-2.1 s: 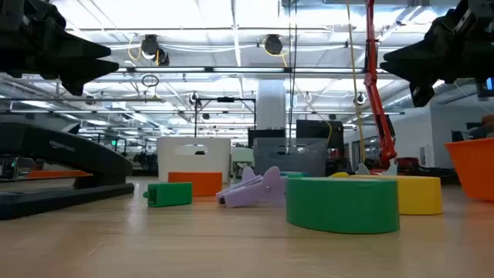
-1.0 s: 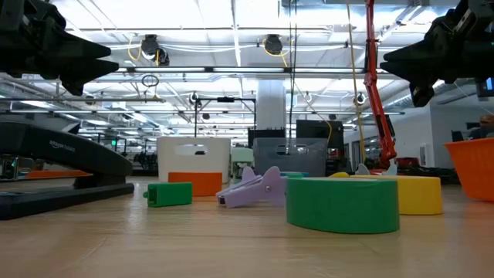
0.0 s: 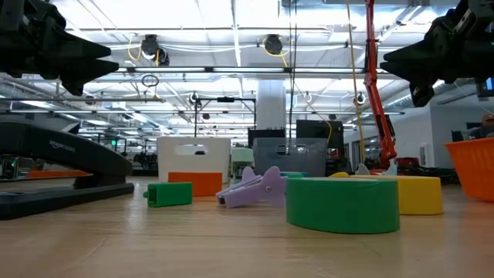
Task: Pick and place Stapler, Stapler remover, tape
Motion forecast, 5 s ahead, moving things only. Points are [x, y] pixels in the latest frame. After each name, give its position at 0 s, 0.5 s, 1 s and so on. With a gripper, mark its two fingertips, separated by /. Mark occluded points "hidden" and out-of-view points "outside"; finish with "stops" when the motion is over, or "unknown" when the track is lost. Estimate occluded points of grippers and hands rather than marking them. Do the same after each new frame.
robot's left gripper: [118, 65]/[110, 51] [118, 64]/[110, 52] [118, 64]/[110, 51] [118, 60]/[110, 45] [119, 31]/[106, 4] outside [124, 73]/[137, 47] [108, 107]/[127, 88] [105, 106]/[134, 80] [98, 129]/[140, 97] [89, 175]/[135, 149]

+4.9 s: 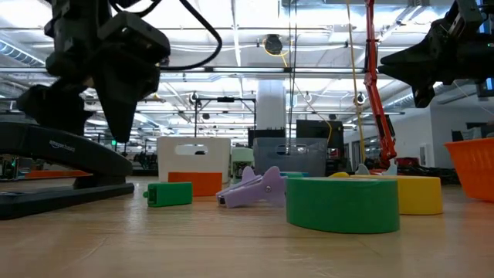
black stapler: [59, 169] [59, 169] [59, 169] [56, 164] [42, 124] [137, 73] [177, 70] [181, 100] [186, 129] [188, 144] [188, 146]
robot's left gripper: [82, 170]/[128, 146] [88, 186]/[133, 164] [80, 187]/[118, 176] [90, 184]/[107, 179] [71, 139]/[87, 132] [174, 53]/[184, 40] [201, 91]/[210, 83] [201, 116]/[212, 112] [190, 132]/[202, 130] [189, 144]/[201, 143] [185, 144]/[197, 144]

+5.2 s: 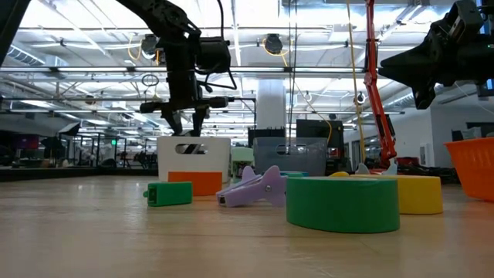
black stapler: [188, 147] [190, 155] [190, 157] [190, 162] stops
robot's left gripper: [185, 144]/[197, 143] [185, 157]/[197, 156] [183, 157]/[198, 157] [180, 155]/[204, 153] [195, 113]/[215, 104] [209, 90]/[232, 74] [239, 66]/[258, 43] [231, 71]/[254, 51] [242, 106]/[272, 96] [228, 138]/[260, 132] [220, 156]/[253, 154]

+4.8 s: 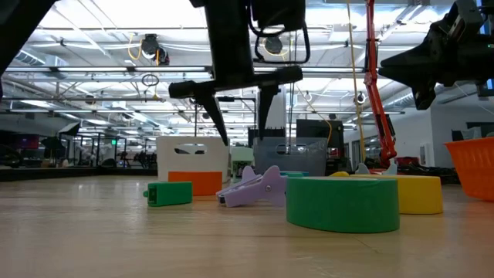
mint green stapler: [242, 166] [242, 166] [242, 166] [241, 166] [238, 166] [238, 164] [239, 144] [233, 79] [225, 40] [211, 41] [204, 51]
robot's left gripper: [225, 147]/[257, 143] [221, 171]/[254, 170] [219, 175]/[253, 175] [219, 175]/[253, 175] [225, 175]/[247, 175] [228, 174]/[245, 174] [232, 154]/[248, 152] [235, 92]/[252, 86] [219, 43]/[237, 35] [202, 43]/[217, 37] [205, 64]/[217, 60]

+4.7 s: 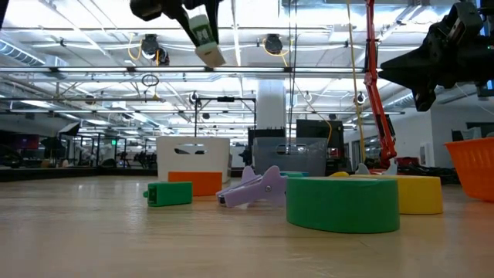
mint green stapler: [206, 41] [203, 57] [202, 74] [206, 96] [210, 117] [208, 128] [205, 138] [203, 147] [200, 153] [198, 156] [198, 157]
robot's left gripper: [204, 51]/[218, 46] [203, 70]/[215, 67] [198, 78]/[208, 76] [198, 82]/[209, 80] [207, 122]/[218, 122] [204, 140]/[215, 141] [201, 140]/[212, 141] [199, 150]/[210, 152] [190, 161]/[201, 163] stops

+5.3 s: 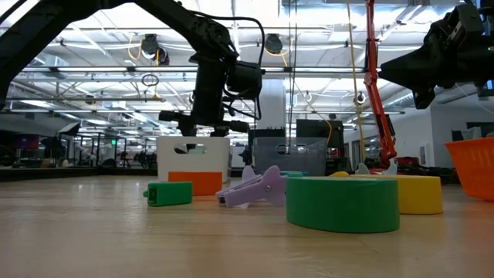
robot's left gripper: [189, 160]/[204, 163] [195, 156]/[211, 157] [195, 130]/[210, 132] [226, 110]/[241, 110] [250, 64]/[267, 59] [220, 37]/[236, 32] [188, 12]/[193, 9] outside [157, 34]/[160, 32] [160, 80]/[165, 77] [182, 81]/[193, 75]
robot's right gripper: [381, 70]/[379, 75] [381, 70]/[379, 75] [381, 69]/[379, 75] [381, 69]/[379, 75] [383, 65]/[381, 72] [386, 57]/[382, 64] [386, 57]/[382, 64] [386, 57]/[383, 64] [386, 58]/[383, 65] [386, 63]/[383, 69] [386, 70]/[383, 76]

